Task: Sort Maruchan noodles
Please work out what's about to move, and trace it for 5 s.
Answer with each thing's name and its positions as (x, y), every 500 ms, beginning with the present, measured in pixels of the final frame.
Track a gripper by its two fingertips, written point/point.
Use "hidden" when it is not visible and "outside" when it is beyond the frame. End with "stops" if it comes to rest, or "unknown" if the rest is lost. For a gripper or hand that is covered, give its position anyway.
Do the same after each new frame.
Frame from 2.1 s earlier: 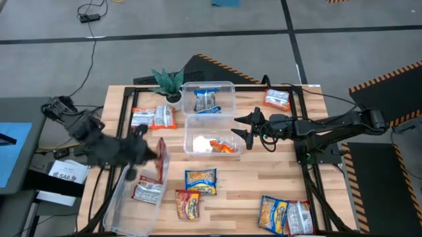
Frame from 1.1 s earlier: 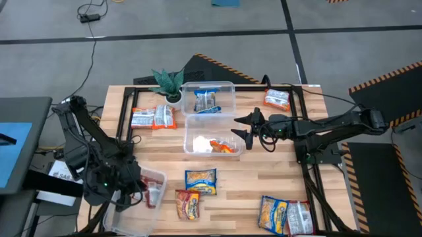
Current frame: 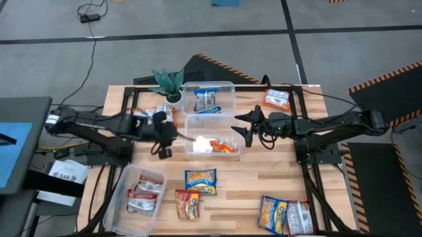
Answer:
orange noodle packet: (277, 99) (277, 99) (277, 99) (277, 99) (274, 101) (262, 103) (243, 112) (228, 135) (221, 143) stops
robot's left gripper: (175, 133)/(176, 138) (186, 126)/(187, 130) (182, 119)/(183, 123) (183, 119)/(184, 124) (183, 120)/(184, 124) (182, 120)/(184, 124) (182, 120)/(184, 124) (182, 120)/(184, 124) (182, 120)/(184, 124) (177, 112)/(180, 115) (162, 112)/(165, 114)
robot's right gripper: (231, 127)/(235, 117) (243, 117)/(251, 109) (269, 106)/(279, 104) (268, 105)/(277, 102) (275, 105)/(275, 104) (275, 104)/(275, 104) (245, 115)/(245, 115) (228, 133)/(229, 131) (226, 135)/(228, 128) (225, 132)/(229, 122) (225, 131)/(229, 121)

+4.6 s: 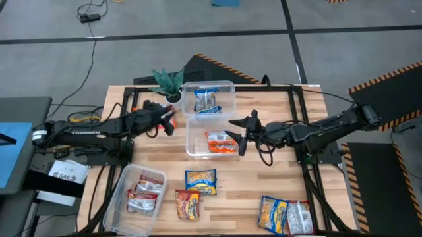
orange noodle packet: (164, 117) (164, 117) (163, 117) (162, 117) (164, 118) (165, 118) (165, 118) (165, 118) (166, 123) (167, 130) (168, 134)
robot's left gripper: (172, 109)/(175, 112) (163, 111)/(167, 113) (165, 113)/(168, 115) (165, 117)/(165, 117) (168, 115)/(168, 115) (165, 122)/(168, 125) (165, 121)/(172, 127) (166, 121)/(172, 127) (167, 122)/(167, 122) (163, 113)/(163, 113) (169, 122)/(169, 122)

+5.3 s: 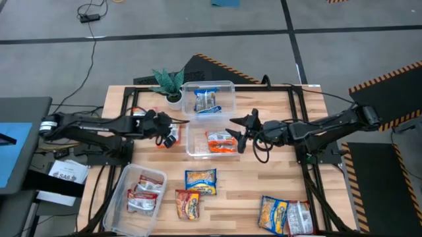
robot's left gripper: (171, 125)/(172, 128) (172, 127)/(176, 135) (174, 132)/(177, 139) (174, 133)/(177, 140) (172, 136)/(172, 137) (171, 133)/(171, 133) (170, 125)/(170, 125) (171, 140)/(172, 142) (173, 137)/(176, 147) (171, 136)/(174, 146) (171, 141)/(171, 141)

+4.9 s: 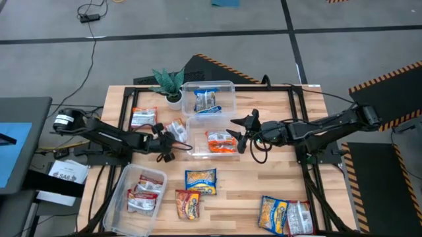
orange noodle packet: (175, 133) (171, 132) (169, 117) (195, 131) (203, 142) stops
orange noodle packet: (143, 118) (143, 118) (143, 118) (143, 118) (143, 118) (143, 118) (143, 118) (143, 118) (143, 118) (145, 116) (153, 113)
robot's left gripper: (171, 141)/(171, 141) (167, 132)/(167, 132) (165, 117)/(165, 117) (194, 134)/(194, 134) (201, 128)/(202, 133) (185, 117)/(189, 127) (168, 108)/(174, 115) (145, 111)/(153, 114) (150, 114)/(157, 117) (151, 119)/(156, 121) (157, 113)/(157, 113)

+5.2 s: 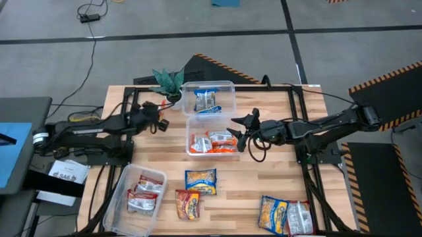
orange noodle packet: (158, 111) (169, 115) (187, 124) (205, 132) (215, 135) stops
robot's left gripper: (159, 111)/(159, 111) (167, 115)/(167, 115) (188, 131)/(188, 131) (205, 132)/(205, 133) (201, 127)/(205, 137) (183, 135)/(184, 148) (183, 133)/(183, 145) stops
robot's right gripper: (227, 128)/(232, 119) (227, 128)/(231, 119) (227, 128)/(231, 119) (227, 128)/(231, 119) (227, 129)/(232, 120) (227, 129)/(232, 120) (227, 129)/(232, 120) (253, 178)/(255, 169) (269, 207)/(273, 199) (270, 211)/(274, 202) (265, 200)/(265, 199)

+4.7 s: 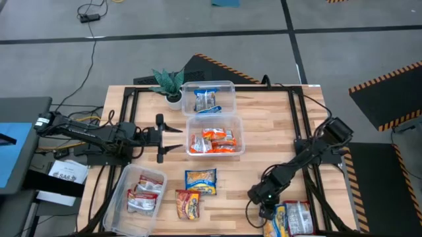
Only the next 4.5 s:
orange noodle packet: (221, 142) (221, 142) (221, 142) (221, 142) (221, 142) (221, 142) (221, 142) (220, 146) (226, 155) (232, 155)
orange noodle packet: (201, 144) (201, 144) (201, 144) (201, 144) (201, 144) (201, 144) (201, 144) (200, 144) (215, 143) (219, 150)
orange noodle packet: (214, 134) (214, 134) (214, 134) (214, 134) (214, 134) (214, 134) (214, 134) (215, 137) (231, 147) (228, 143)
blue noodle packet: (276, 221) (268, 199) (247, 194) (216, 107) (217, 93) (218, 97) (222, 101) stops
clear plastic bin: (215, 136) (215, 136) (215, 136) (215, 136) (215, 136) (215, 136) (215, 136) (215, 139) (226, 146) (230, 147)
robot's left gripper: (183, 132)/(183, 144) (183, 131)/(183, 143) (182, 129)/(183, 141) (181, 123)/(183, 135) stops
robot's right gripper: (269, 209)/(271, 203) (262, 191)/(262, 191) (242, 182)/(242, 182) (225, 100)/(225, 100) (221, 85)/(221, 84) (222, 85)/(227, 82) (231, 107)/(238, 97) (240, 145)/(244, 134) (245, 175)/(245, 165) (238, 154)/(238, 151)

